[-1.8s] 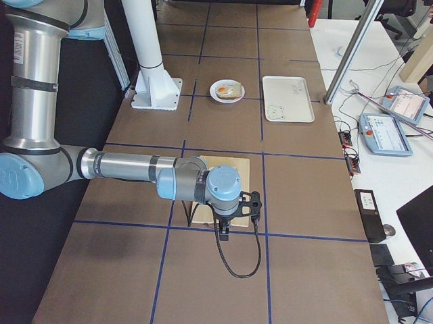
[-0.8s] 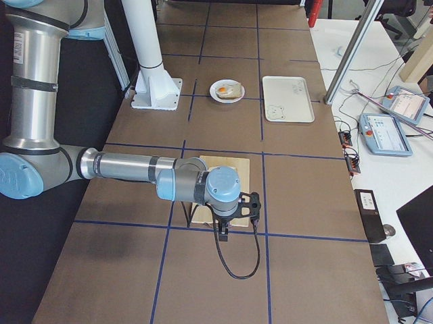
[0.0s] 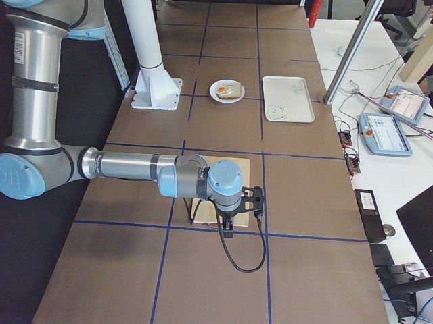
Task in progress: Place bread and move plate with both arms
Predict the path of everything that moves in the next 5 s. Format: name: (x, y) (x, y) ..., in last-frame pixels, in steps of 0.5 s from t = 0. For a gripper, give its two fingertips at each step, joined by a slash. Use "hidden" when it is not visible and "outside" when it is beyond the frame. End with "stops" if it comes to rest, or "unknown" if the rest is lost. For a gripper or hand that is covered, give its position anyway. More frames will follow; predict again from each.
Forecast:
robot's right gripper: (229, 206)/(228, 231) (235, 195)/(237, 219) (238, 177)/(239, 199) (232, 168)/(230, 188) (226, 168)/(224, 186) (227, 169)/(225, 186) (223, 171)/(220, 189) (222, 174)/(219, 192) (222, 177)/(220, 190) (221, 181)/(221, 185) (222, 181)/(222, 182)

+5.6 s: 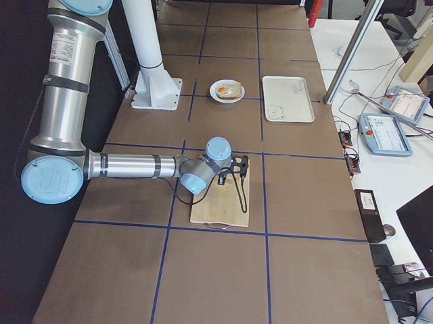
bread slice: (227, 171) hidden hidden hidden (229, 85) (229, 86) (229, 88) stops
robot's left gripper: outside outside outside outside outside/(250, 1) outside/(251, 2) outside/(251, 2) outside/(251, 2) outside/(252, 2) outside/(253, 2) (253, 6)/(253, 11)
robot's right gripper: (225, 175)/(225, 176) (231, 159)/(231, 160) (246, 124)/(246, 125) (247, 93)/(247, 94) (233, 78)/(233, 79) (227, 82)/(227, 82) (228, 87)/(228, 87) (230, 89)/(230, 89) (228, 92)/(228, 92) (229, 86)/(230, 95) (240, 83)/(241, 98)

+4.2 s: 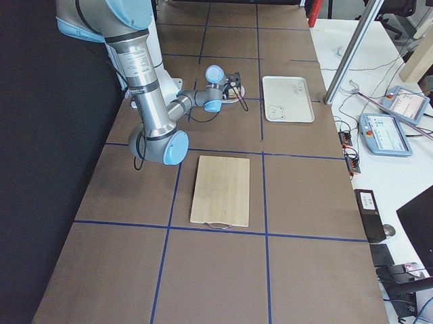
robot's left gripper: outside/(252, 2) outside/(253, 4) (253, 10)/(254, 15) (251, 26)/(252, 28) (248, 44)/(251, 45) (242, 60)/(245, 59) (236, 71)/(239, 71) (232, 79)/(234, 79) (230, 82)/(231, 82) (227, 83)/(229, 83) (225, 85)/(226, 85)
robot's right gripper: (228, 92)/(228, 92) (232, 84)/(233, 96) (244, 87)/(244, 102) (246, 99)/(250, 112) (249, 112)/(255, 126) (250, 121)/(256, 137) stops

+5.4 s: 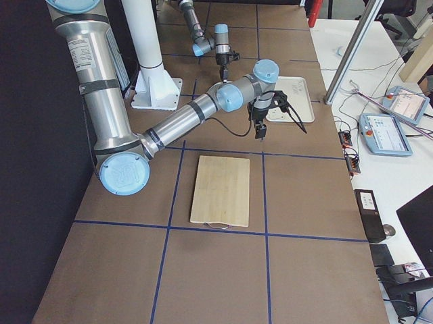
bread slice: hidden hidden hidden (245, 85) (265, 86) (285, 87) (291, 88) stops
white plate with egg toast: (227, 91) (230, 89) (233, 87) (244, 87) (264, 89) (283, 90) (289, 91) stops
robot's left gripper: (225, 87)/(226, 86) (225, 86)/(225, 86) (226, 83)/(226, 83) (237, 82)/(237, 81) (256, 83)/(256, 82) (275, 85)/(276, 84) (278, 89)/(279, 88) (277, 89)/(280, 87) (266, 74)/(276, 72) (258, 48)/(266, 51) (257, 25)/(261, 31)
robot's right gripper: (251, 121)/(258, 137) (252, 121)/(258, 138) (254, 127)/(259, 144) (258, 134)/(263, 151) (253, 156)/(259, 174) (246, 174)/(252, 195) (245, 177)/(251, 199) (246, 177)/(252, 199) (246, 177)/(252, 199) (244, 185)/(248, 207) (233, 199)/(235, 222)

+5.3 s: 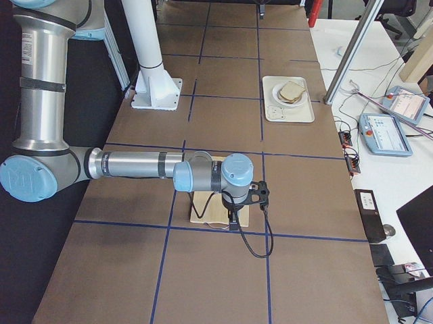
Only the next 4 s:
robot's left gripper: (260, 15)/(262, 21) outside/(260, 3) outside outside stops

